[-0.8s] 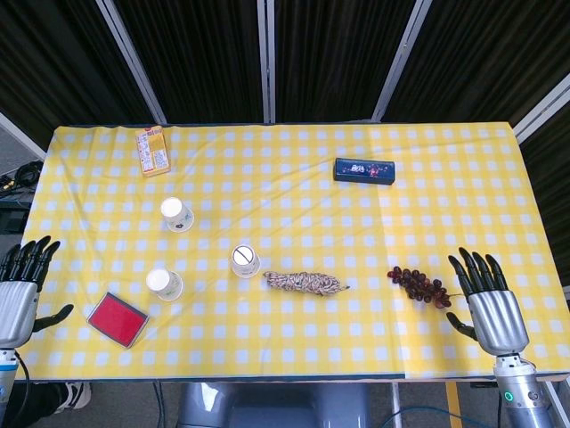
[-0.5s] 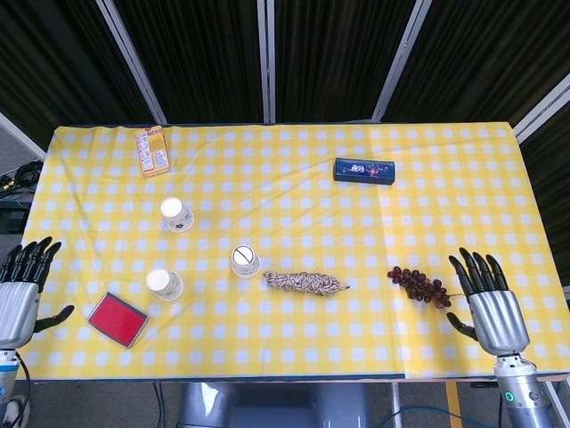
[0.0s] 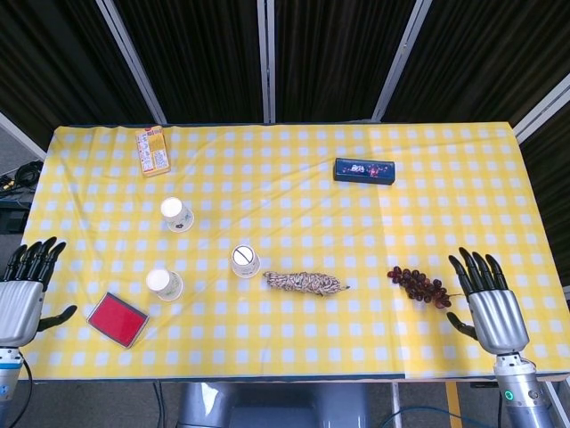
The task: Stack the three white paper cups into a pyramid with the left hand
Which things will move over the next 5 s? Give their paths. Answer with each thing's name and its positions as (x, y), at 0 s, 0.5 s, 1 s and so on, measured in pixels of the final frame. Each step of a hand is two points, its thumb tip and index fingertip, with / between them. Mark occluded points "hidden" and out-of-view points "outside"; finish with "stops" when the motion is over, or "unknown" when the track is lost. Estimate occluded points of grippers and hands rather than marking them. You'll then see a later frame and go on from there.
white paper cup: (164, 284) (164, 284) (164, 284) (165, 284) (167, 281) (183, 262) (201, 258) (213, 257) stops
left robot hand: (76, 307)/(65, 243) (97, 303)/(99, 249) (146, 302)/(156, 259) (159, 296)/(169, 263) (161, 288)/(171, 262) (175, 268)/(185, 242) (195, 264)/(205, 239) (206, 267)/(217, 235) (199, 270)/(209, 219) (167, 248)/(173, 197) (154, 227)/(160, 184)
right robot hand: (448, 314)/(450, 257) (449, 314)/(452, 257) (451, 313)/(455, 255) (452, 313)/(456, 255) (452, 313)/(457, 254) (452, 313)/(457, 254) (454, 311)/(460, 253) (455, 310)/(463, 252) (454, 311)/(461, 253) (453, 311)/(459, 253) (457, 307)/(465, 249)

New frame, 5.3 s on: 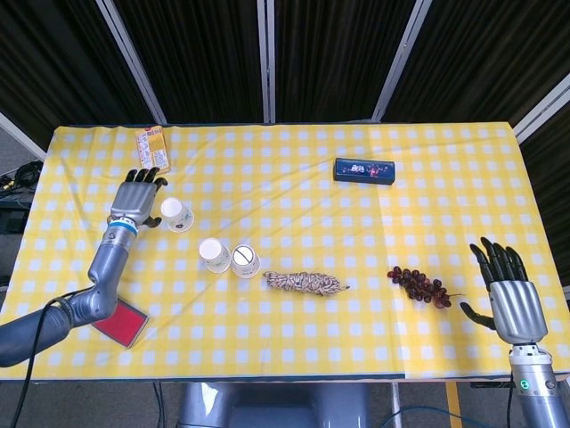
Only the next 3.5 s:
white paper cup: (177, 215) (181, 215) (188, 215) (210, 228) (222, 245) (229, 247) stops
left robot hand: (160, 219)/(167, 184) (172, 220)/(180, 193) (178, 221)/(187, 196) (197, 235)/(210, 208) (209, 251)/(225, 225) (218, 253)/(234, 224) (212, 252)/(232, 205) (192, 243)/(208, 192)

